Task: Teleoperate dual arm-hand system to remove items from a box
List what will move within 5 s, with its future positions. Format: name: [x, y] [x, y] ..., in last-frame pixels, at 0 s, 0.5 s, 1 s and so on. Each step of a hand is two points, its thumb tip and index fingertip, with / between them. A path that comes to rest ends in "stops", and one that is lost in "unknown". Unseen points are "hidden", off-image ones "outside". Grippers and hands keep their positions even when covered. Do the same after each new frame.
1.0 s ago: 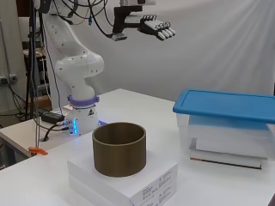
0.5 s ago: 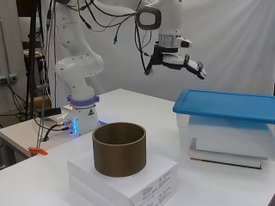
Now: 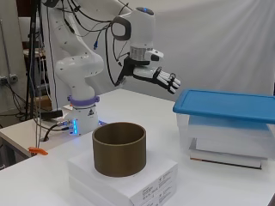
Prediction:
blue plastic lid: [234, 106] [234, 106] [235, 108] [238, 96] [260, 102] hidden hidden hidden hidden hidden hidden
red and white snack packet: hidden hidden hidden [223, 112] [223, 112] [223, 112] [223, 112] [222, 112] [195, 100] [150, 80] [118, 69]
black and white robot hand: [158, 84]/[179, 85] [158, 97]/[186, 94] [176, 105]/[205, 102] [182, 82]/[209, 77] [219, 74]/[239, 67] [208, 76]/[228, 80] [208, 90]/[232, 102] [214, 105]/[238, 113] [187, 97]/[209, 100] [144, 77]/[162, 77] [112, 66]/[129, 64]

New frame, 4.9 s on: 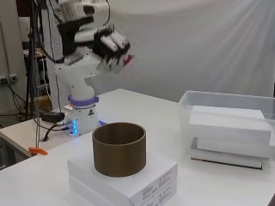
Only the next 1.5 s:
red and white snack packet: [115, 64] [130, 90] [120, 118] [123, 149]
black and white robot hand: [109, 61]/[125, 59] [123, 85]/[144, 85] [113, 113]/[136, 115] [131, 102]/[158, 108]

